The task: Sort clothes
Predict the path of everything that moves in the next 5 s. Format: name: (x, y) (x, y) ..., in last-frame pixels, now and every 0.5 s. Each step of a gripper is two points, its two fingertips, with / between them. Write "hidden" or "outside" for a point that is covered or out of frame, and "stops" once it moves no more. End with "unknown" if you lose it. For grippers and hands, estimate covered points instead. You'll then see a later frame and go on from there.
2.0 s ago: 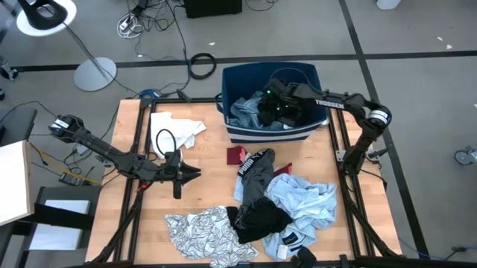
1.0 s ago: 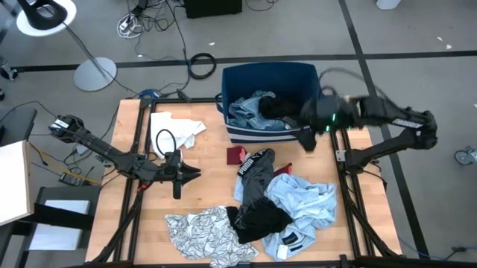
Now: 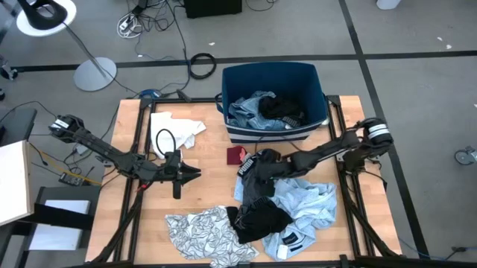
gray boxer briefs: (256, 176) (253, 176) (250, 130) (265, 83) (272, 96) (263, 106) stops
robot's right gripper: (257, 180)/(260, 170) (259, 161)/(259, 161) (255, 104)/(255, 104) (274, 38)/(274, 38) (271, 89)/(272, 87) (253, 113)/(259, 106) (249, 114)/(255, 108) (266, 103)/(272, 95) (264, 172)/(264, 161) (259, 212)/(258, 202) (262, 221)/(261, 213)

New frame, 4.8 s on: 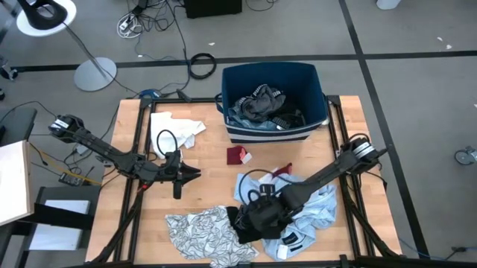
black garment: (258, 220) (258, 213) (261, 164) (262, 100) (269, 96) (265, 102) stops
robot's right gripper: (261, 219)/(260, 210) (263, 211)/(263, 210) (262, 150)/(262, 149) (281, 52)/(281, 52) (266, 79)/(266, 79) (257, 111)/(262, 106) (259, 102)/(265, 96) (280, 116)/(286, 106) (294, 171)/(298, 161) (302, 207)/(304, 197) (300, 206)/(301, 202)

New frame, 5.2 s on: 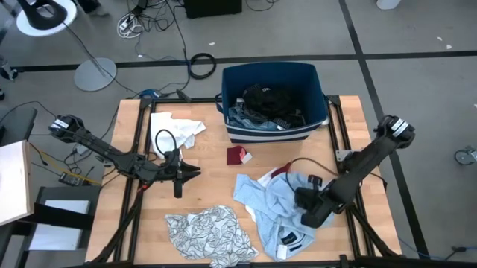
light blue shirt: (286, 211) (268, 184) (251, 132) (259, 69) (274, 52) (277, 93) (277, 112) stops
robot's left gripper: (200, 169)/(201, 172) (200, 169)/(201, 173) (200, 169)/(201, 173) (200, 169)/(201, 172) (200, 167)/(201, 171) (200, 167)/(201, 171) (200, 167)/(201, 171) (201, 168)/(201, 172) (202, 180)/(202, 184) (203, 212)/(203, 217) (207, 224)/(207, 228)
robot's right gripper: (300, 203)/(300, 202) (285, 175)/(285, 174) (263, 115)/(263, 114) (277, 18)/(278, 17) (274, 14)/(274, 13) (275, 89)/(276, 88) (270, 116)/(275, 112) (274, 102)/(281, 96) (287, 116)/(291, 108) (281, 153)/(284, 144) (274, 180)/(274, 171)

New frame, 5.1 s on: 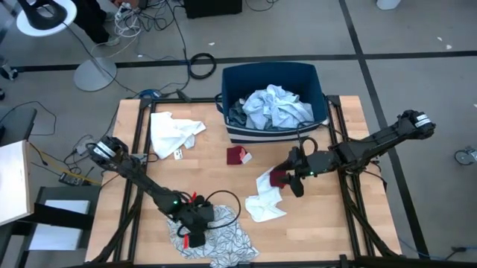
leaf-patterned white garment: (211, 236) (211, 229) (224, 185) (245, 115) (250, 95) (251, 89) (250, 107) (255, 109) stops
robot's left gripper: (208, 223)/(208, 227) (212, 213)/(212, 214) (226, 169)/(226, 169) (236, 67)/(236, 67) outside (261, 37)/(261, 37) (256, 103)/(256, 103) (264, 115)/(265, 116) (264, 110)/(266, 113) (249, 123)/(250, 128) (219, 147)/(219, 152)
robot's right gripper: (274, 180)/(274, 170) (273, 179)/(273, 170) (273, 177)/(274, 167) (273, 174)/(273, 164) (273, 175)/(273, 164) (272, 175)/(273, 164) (272, 175)/(273, 164) (272, 175)/(273, 164) (273, 175)/(273, 165) (278, 180)/(280, 171) (284, 179)/(287, 170)

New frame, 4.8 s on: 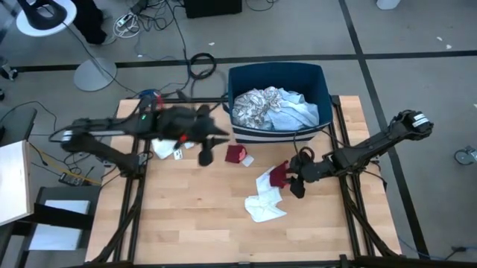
dark red sock: (279, 175) (279, 175) (270, 173) (276, 126) (289, 106) (303, 110) hidden hidden hidden (303, 111) (303, 111)
robot's left gripper: (229, 132)/(229, 137) (211, 162)/(211, 167) (204, 165)/(204, 169) stops
robot's right gripper: (282, 181)/(285, 173) (282, 178)/(284, 172) (274, 177)/(274, 176) (273, 130)/(273, 130) (300, 93)/(300, 92) (303, 104)/(310, 101) (258, 126)/(261, 118) (236, 157)/(238, 148) (237, 156)/(238, 148) (237, 175)/(237, 166) (240, 172)/(242, 165)

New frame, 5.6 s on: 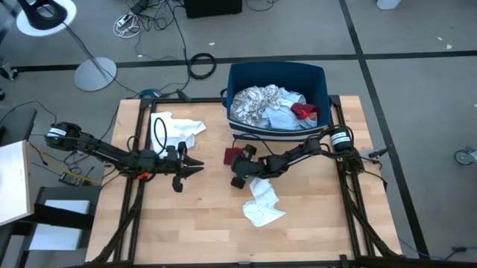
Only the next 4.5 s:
dark red and pink sock: (235, 156) (221, 136) (275, 98) (292, 90) (288, 95) stops
white sock: (262, 200) (262, 200) (262, 200) (262, 200) (262, 200) (262, 200) (262, 200) (262, 201) (262, 202) (252, 192)
robot's right gripper: (232, 164)/(232, 164) (222, 141)/(223, 141) (281, 82)/(281, 82) (296, 90)/(300, 88) (291, 105)/(299, 99) (290, 151)/(294, 142) (280, 192)/(283, 182) (266, 197)/(269, 188) (257, 191)/(260, 183) (241, 175)/(241, 175)

